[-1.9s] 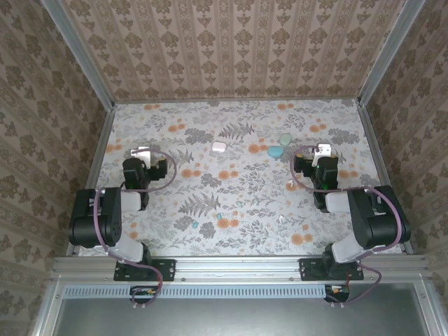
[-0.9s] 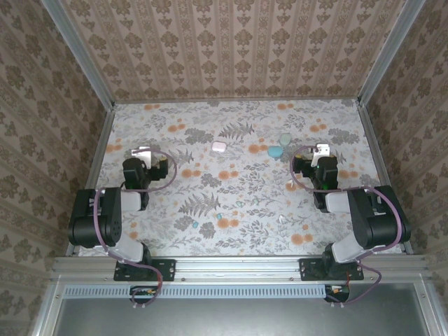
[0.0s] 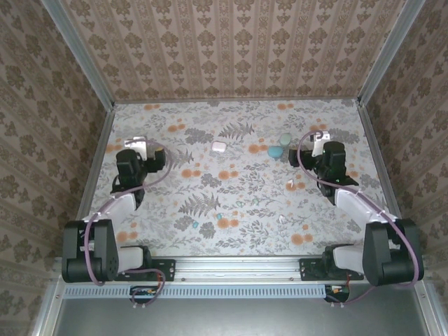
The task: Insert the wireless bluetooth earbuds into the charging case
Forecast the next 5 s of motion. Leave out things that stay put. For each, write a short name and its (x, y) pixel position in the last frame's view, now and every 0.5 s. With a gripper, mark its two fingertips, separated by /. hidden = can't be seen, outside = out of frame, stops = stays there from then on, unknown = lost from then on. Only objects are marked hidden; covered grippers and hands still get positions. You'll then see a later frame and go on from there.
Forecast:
white charging case: (219, 147) (219, 147) (219, 147) (219, 147) (219, 147) (219, 147) (221, 154) (221, 165) (224, 171) stops
robot's left gripper: (136, 150)/(159, 150) (164, 138)/(181, 138) (184, 139)/(199, 138) (192, 140)/(204, 138) (202, 139)/(214, 139) (211, 141)/(222, 141) (218, 146)/(226, 148) (218, 157)/(226, 159) (219, 165)/(227, 165) (197, 158)/(206, 156) (175, 161)/(185, 158)
robot's right gripper: (293, 149)/(318, 147) (273, 155)/(289, 148) (255, 161)/(268, 153) (253, 164)/(265, 156) (252, 167)/(264, 160) (252, 171)/(265, 164) (253, 172)/(265, 166) (252, 177)/(265, 171) (242, 184)/(254, 177) (231, 188)/(241, 176) (223, 181)/(232, 169)

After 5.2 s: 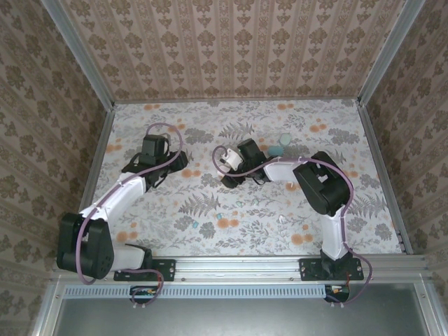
white charging case: (225, 172) (223, 171) (225, 176) (222, 163) (221, 155) (221, 155) (222, 154) (221, 151) (220, 145) (222, 137) (222, 132)
robot's left gripper: (173, 161)/(184, 158) (173, 161)/(184, 158) (178, 162)/(189, 159) (194, 154)/(204, 155) (214, 157)/(222, 160) (219, 160)/(223, 162) (220, 160)/(224, 161) (221, 157)/(223, 158) (218, 146)/(220, 149) (220, 137)/(223, 140) (220, 133)/(223, 136)
robot's right gripper: (223, 180)/(231, 168) (223, 179)/(230, 169) (226, 182)/(231, 174) (224, 168)/(228, 157) (222, 165)/(226, 154) (222, 164)/(226, 152) (222, 164)/(226, 152) (222, 166)/(228, 148) (241, 132)/(248, 127) (227, 123)/(230, 134) (221, 125)/(223, 135)

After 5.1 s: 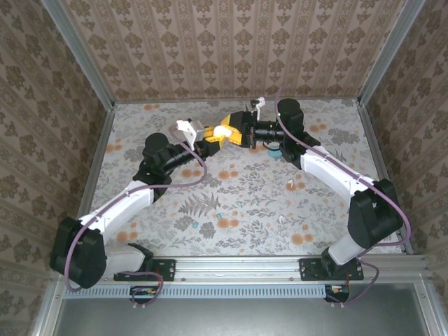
white charging case: (223, 132) (224, 134) (225, 134) (226, 134) (228, 133) (227, 132) (226, 131) (218, 134) (224, 137) (230, 141) (233, 143)
robot's left gripper: (221, 132)/(223, 136) (222, 134)/(226, 139) (224, 135)/(226, 138) (225, 136)/(227, 140) (228, 136)/(230, 140) (228, 137)/(229, 141) (225, 135)/(227, 139) (218, 139)/(221, 142) (224, 143)/(226, 146) (227, 148)/(230, 151) (232, 148)/(235, 152)
robot's right gripper: (221, 125)/(223, 134) (223, 128)/(226, 136) (223, 128)/(227, 137) (238, 129)/(247, 127) (234, 137)/(244, 133) (233, 128)/(242, 127) (245, 115)/(261, 118) (291, 153)/(307, 165) (294, 167)/(310, 176) (290, 180)/(302, 182) (288, 178)/(299, 179)

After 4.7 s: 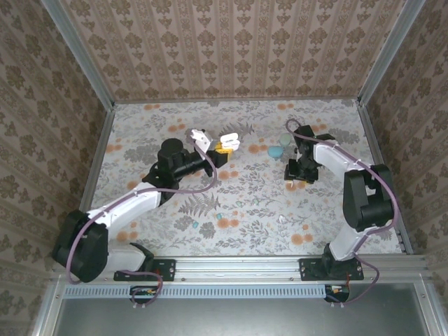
white charging case: (230, 142) (234, 144) (234, 144) (234, 144) (234, 144) (235, 145) (238, 143) stops
robot's left gripper: (229, 147)/(231, 150) (234, 149)/(236, 152) (234, 149)/(236, 152) (233, 149)/(236, 152) (233, 149)/(235, 152) (234, 150)/(236, 153) (237, 147)/(239, 151) stops
robot's right gripper: (289, 180)/(301, 182) (287, 181)/(297, 181) (287, 181)/(295, 181) (287, 181)/(294, 181) (288, 180)/(294, 180) (275, 143)/(282, 143) (249, 131)/(256, 129) (243, 134)/(249, 131) (242, 134)/(248, 132) (241, 137)/(248, 135) (239, 139)/(245, 136)

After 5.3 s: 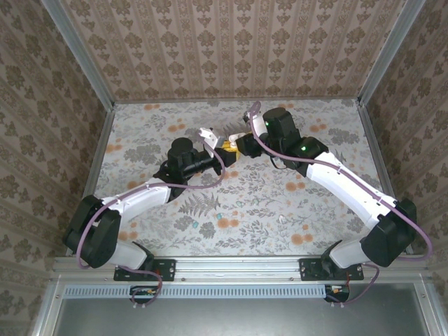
white charging case: (238, 141) (238, 141) (238, 140) (238, 140) (234, 139) (233, 144) (232, 150) (233, 151) stops
white earbud: hidden hidden hidden hidden (239, 141) (238, 146) (237, 152) stops
robot's left gripper: (238, 146)/(240, 149) (238, 146)/(240, 149) (238, 145)/(240, 148) (237, 145)/(240, 148) (233, 144)/(236, 147) (230, 148)/(233, 151) (231, 155)/(234, 158) stops
robot's right gripper: (237, 141)/(245, 137) (235, 143)/(245, 137) (235, 143)/(246, 138) (243, 135)/(254, 133) (280, 160)/(291, 164) (280, 210)/(292, 215) (278, 214)/(289, 217) (278, 217)/(288, 219) (278, 216)/(287, 218) stops

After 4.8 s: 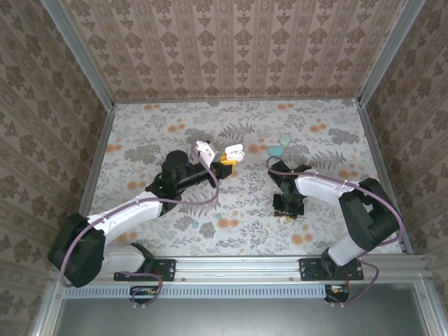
white earbud: (283, 219) hidden hidden hidden hidden hidden hidden hidden hidden hidden (236, 150)
robot's left gripper: (233, 158)/(236, 161) (233, 157)/(236, 161) (236, 155)/(239, 159) (240, 153)/(243, 156) (242, 152)/(244, 156) (242, 151)/(244, 154) (242, 150)/(244, 153) (241, 149)/(244, 152) (241, 149)/(244, 152) (241, 149)/(244, 152) (237, 150)/(240, 154)
robot's right gripper: (280, 217)/(286, 218) (275, 193)/(282, 194) (266, 144)/(272, 145) (256, 131)/(261, 133) (243, 138)/(249, 139) (238, 142)/(244, 143) (236, 142)/(241, 142) (236, 143)/(242, 143) (237, 144)/(244, 144) (237, 140)/(245, 140) (251, 115)/(262, 117)

